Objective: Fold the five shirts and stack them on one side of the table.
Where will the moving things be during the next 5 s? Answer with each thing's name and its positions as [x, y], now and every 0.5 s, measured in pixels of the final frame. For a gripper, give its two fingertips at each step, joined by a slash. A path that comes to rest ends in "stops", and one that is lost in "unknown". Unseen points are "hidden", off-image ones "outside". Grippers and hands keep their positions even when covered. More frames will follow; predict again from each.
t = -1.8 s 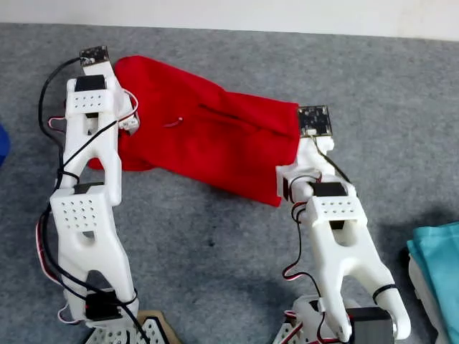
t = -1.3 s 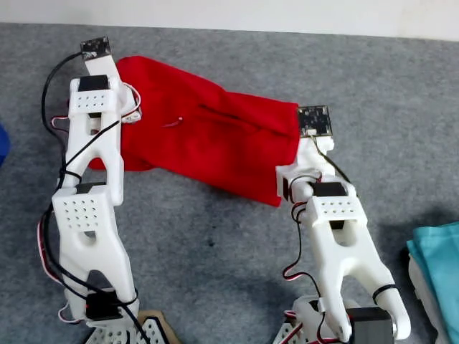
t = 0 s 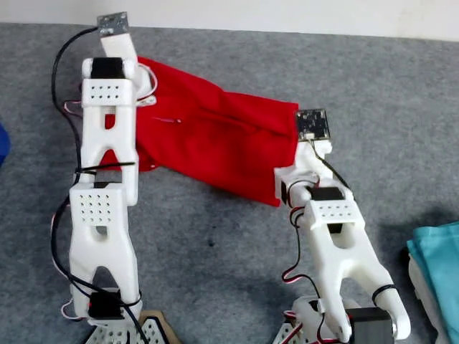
left gripper: [131, 95]/[138, 95] [133, 92]/[140, 92] [134, 89]/[142, 89] [134, 86]/[142, 86] [133, 87]/[154, 87] [134, 89]/[168, 90] [135, 87]/[149, 87] [132, 83]/[138, 82] [128, 80]/[134, 79] [127, 80]/[133, 79] [124, 72]/[129, 71]
right gripper: [295, 181]/[304, 181] [290, 163]/[300, 163] [285, 145]/[295, 145] [282, 134]/[293, 134] [282, 134]/[293, 134] [282, 134]/[293, 134] [284, 133]/[293, 133] [284, 132]/[291, 132] [284, 130]/[290, 130] [287, 124]/[292, 124] [294, 107]/[299, 107]

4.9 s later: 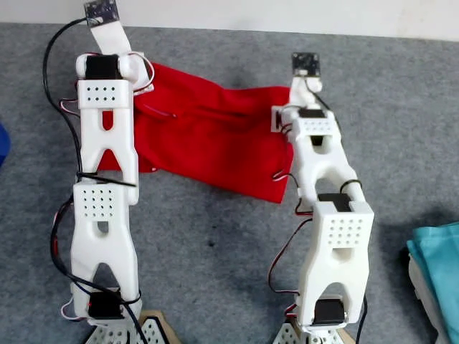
red shirt: [191, 127] [195, 101] [187, 103] [169, 167] [154, 208] [169, 171] [178, 164] [183, 161] stops
left gripper: [127, 80]/[133, 79] [101, 36]/[108, 35] [44, 29]/[48, 26] [0, 74]/[0, 71] [0, 105]/[0, 101] [38, 52]/[47, 49] [77, 62]/[85, 59] [94, 64]/[101, 62] [94, 67]/[102, 64] [92, 73]/[100, 70] [91, 82]/[99, 79]
right gripper: [289, 119]/[294, 119] [317, 59]/[323, 59] [339, 49]/[348, 49] [338, 101]/[350, 102] [310, 175]/[319, 174] [309, 118]/[316, 118] [297, 101]/[305, 101] [294, 100]/[310, 100] [288, 99]/[308, 100] [279, 95]/[297, 96] [273, 96]/[290, 96]

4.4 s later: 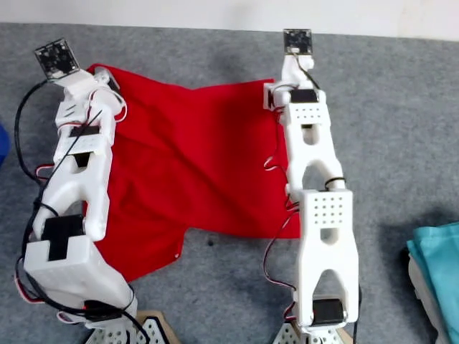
red shirt: [183, 162] [183, 164] [183, 164] [182, 163] [181, 161] [177, 127] [173, 93] [166, 131] [158, 186] [167, 158] [173, 154]
left gripper: [92, 71]/[100, 68] [91, 82]/[99, 79] [92, 82]/[100, 79] [87, 78]/[94, 75] [80, 72]/[87, 70] [44, 46]/[48, 43] [7, 20]/[8, 16] [0, 45]/[0, 41] [0, 82]/[0, 79] [0, 57]/[1, 54] [29, 61]/[36, 57]
right gripper: [280, 95]/[298, 96] [275, 95]/[293, 95] [269, 99]/[278, 98] [270, 91]/[276, 91] [273, 81]/[278, 80] [316, 53]/[324, 52] [359, 24]/[369, 24] [364, 65]/[375, 65] [360, 123]/[371, 124] [328, 90]/[336, 90] [307, 87]/[314, 86]

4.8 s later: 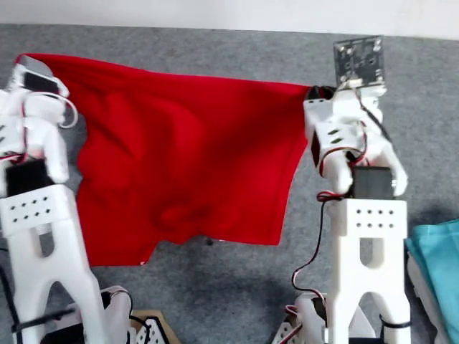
red shirt: [172, 153] [175, 155] [176, 155] [176, 152] [176, 150] [177, 159] [177, 170] [178, 181] [179, 185] stops
left gripper: [18, 59]/[24, 56] [46, 62]/[53, 59] [65, 65]/[72, 62] [70, 66]/[76, 64] [74, 68]/[80, 66] [80, 102]/[86, 100] [86, 144]/[91, 142] [90, 190]/[96, 188] [79, 219]/[85, 217] [83, 230]/[93, 227] [63, 225]/[93, 220]
right gripper: [313, 87]/[321, 87] [298, 86]/[304, 85] [287, 84]/[293, 83] [284, 81]/[290, 80] [281, 79]/[287, 78] [287, 100]/[293, 99] [295, 127]/[301, 126] [301, 161]/[307, 160] [300, 194]/[306, 194] [299, 196]/[306, 195] [298, 203]/[308, 202]

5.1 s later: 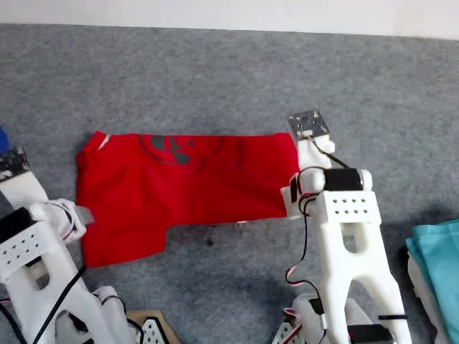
left gripper: [60, 224]/[93, 219] [72, 181]/[98, 167] [89, 156]/[96, 153] [70, 155]/[76, 152] [59, 161]/[66, 158] [62, 197]/[69, 194] [69, 232]/[81, 230] [72, 252]/[95, 252] [77, 250]/[95, 248] [82, 247]/[94, 245] [87, 244]/[93, 242]
right gripper: [298, 204]/[308, 203] [295, 199]/[311, 196] [293, 196]/[309, 193] [292, 194]/[307, 192] [279, 200]/[293, 197] [275, 213]/[287, 209] [277, 219]/[288, 216] [277, 219]/[288, 216] [278, 220]/[290, 216] stops

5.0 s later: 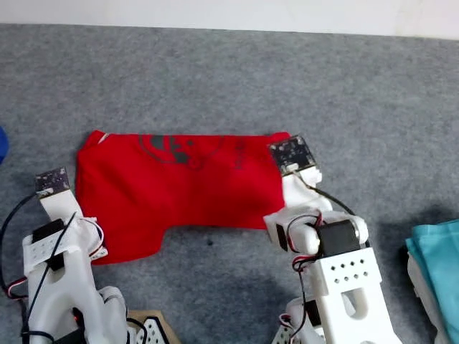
red shirt: [181, 189] [181, 189] [181, 189] [181, 189] [181, 190] [180, 190] [182, 185] [185, 180] stops
left gripper: [87, 244]/[93, 242] [82, 248]/[103, 242] [77, 251]/[113, 241] [81, 250]/[108, 242] [89, 245]/[95, 243] [90, 234]/[96, 232] [94, 197]/[99, 195] [98, 172]/[104, 169] [98, 163]/[105, 161] [93, 166]/[137, 147] [77, 176]/[128, 165]

